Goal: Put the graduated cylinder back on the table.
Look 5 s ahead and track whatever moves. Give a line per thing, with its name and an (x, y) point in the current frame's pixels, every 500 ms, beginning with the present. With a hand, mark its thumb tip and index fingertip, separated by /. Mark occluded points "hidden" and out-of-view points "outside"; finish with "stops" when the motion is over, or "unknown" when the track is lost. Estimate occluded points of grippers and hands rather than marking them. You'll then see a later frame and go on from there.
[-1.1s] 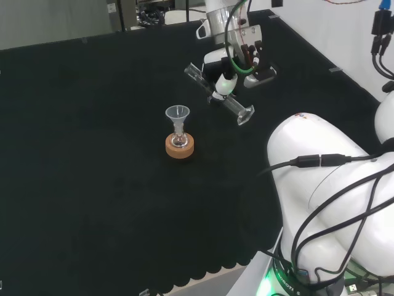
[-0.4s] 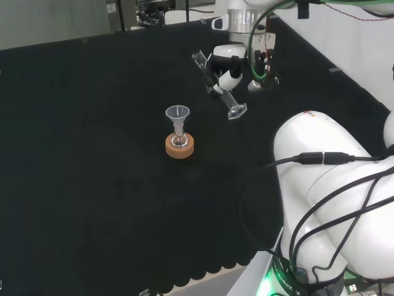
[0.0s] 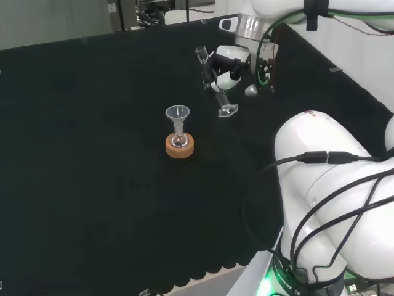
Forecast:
robot hand: (207, 86)/(204, 67) (203, 84)/(202, 69) (203, 84)/(202, 70) (205, 87)/(205, 73) (205, 89)/(205, 75) (205, 90)/(203, 76) (206, 90)/(201, 77) (206, 85)/(203, 74) (207, 82)/(206, 68) (209, 80)/(211, 60) (219, 75)/(222, 52)

